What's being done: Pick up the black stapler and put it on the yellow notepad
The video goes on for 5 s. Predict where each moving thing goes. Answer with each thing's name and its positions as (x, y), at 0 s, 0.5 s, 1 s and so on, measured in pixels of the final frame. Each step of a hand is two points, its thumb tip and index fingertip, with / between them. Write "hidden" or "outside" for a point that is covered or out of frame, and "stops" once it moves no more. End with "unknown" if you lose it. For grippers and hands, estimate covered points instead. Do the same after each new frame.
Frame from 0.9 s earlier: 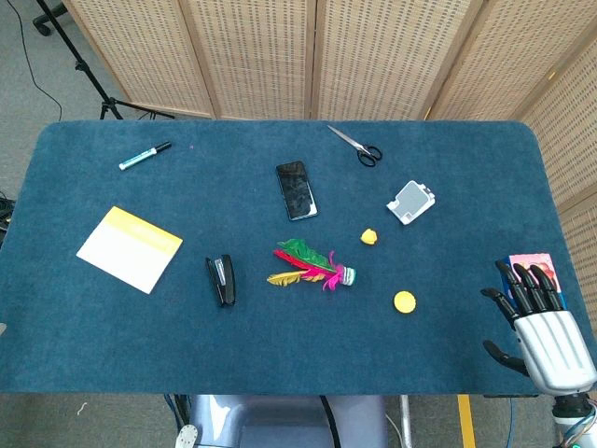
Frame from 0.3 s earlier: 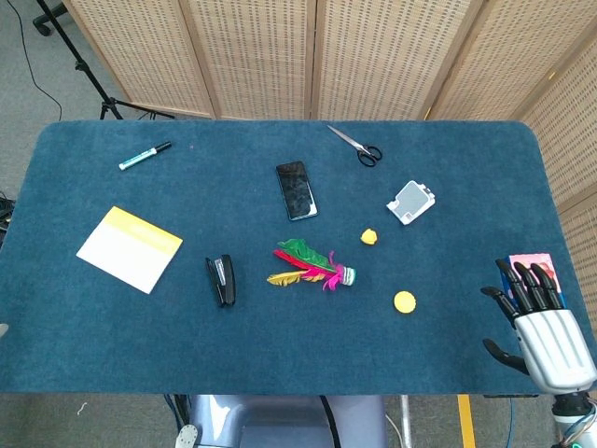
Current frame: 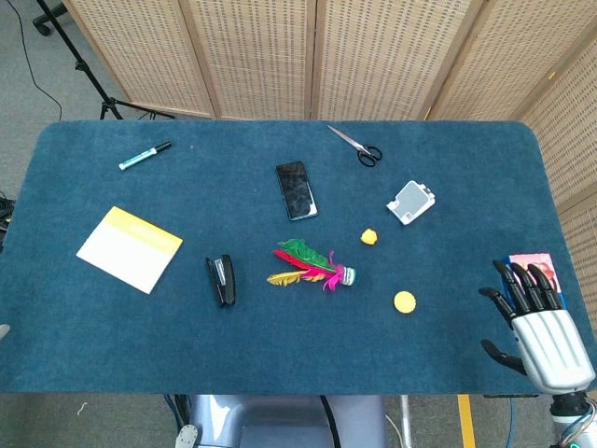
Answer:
left robot hand: outside (27, 329)/(34, 250) (53, 324)/(85, 250) (106, 310)/(145, 245) (143, 308)/(183, 248) (167, 308)/(208, 253) (184, 304)/(224, 253) (199, 301)/(239, 253) (211, 300)/(251, 256) (209, 295)/(237, 265) (205, 291)/(230, 263)
right robot hand: (482, 341)/(479, 290) (483, 343)/(480, 292) (482, 343)/(479, 293) (484, 344)/(481, 293) (487, 343)/(484, 291) (492, 340)/(492, 288) (498, 336)/(501, 285) (505, 333)/(509, 281) (510, 329)/(515, 277) stops

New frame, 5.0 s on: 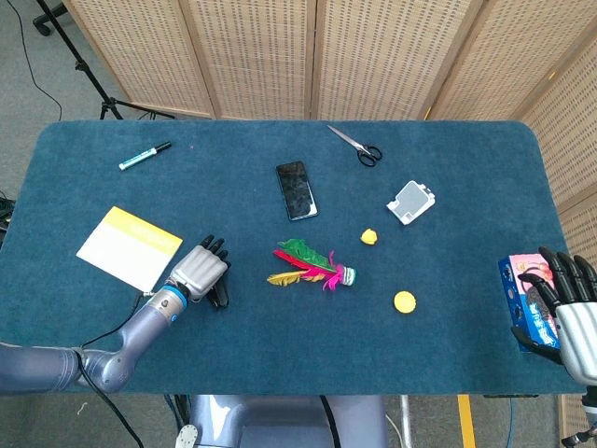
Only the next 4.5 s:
black stapler: (214, 282) (206, 274) (184, 263) (138, 252) (111, 251) (106, 250) (100, 249) (113, 246) stops
left robot hand: (205, 291)/(230, 263) (197, 285)/(223, 255) (175, 274)/(199, 243) (130, 263)/(151, 231) (103, 262)/(121, 230) (99, 261)/(117, 229) (93, 257)/(109, 227) (106, 255)/(121, 225) (115, 250)/(125, 212) (118, 248)/(128, 204)
right robot hand: (512, 327)/(518, 275) (512, 327)/(517, 276) (509, 329)/(515, 277) (505, 332)/(509, 280) (502, 334)/(505, 283) (500, 334)/(503, 284) stops

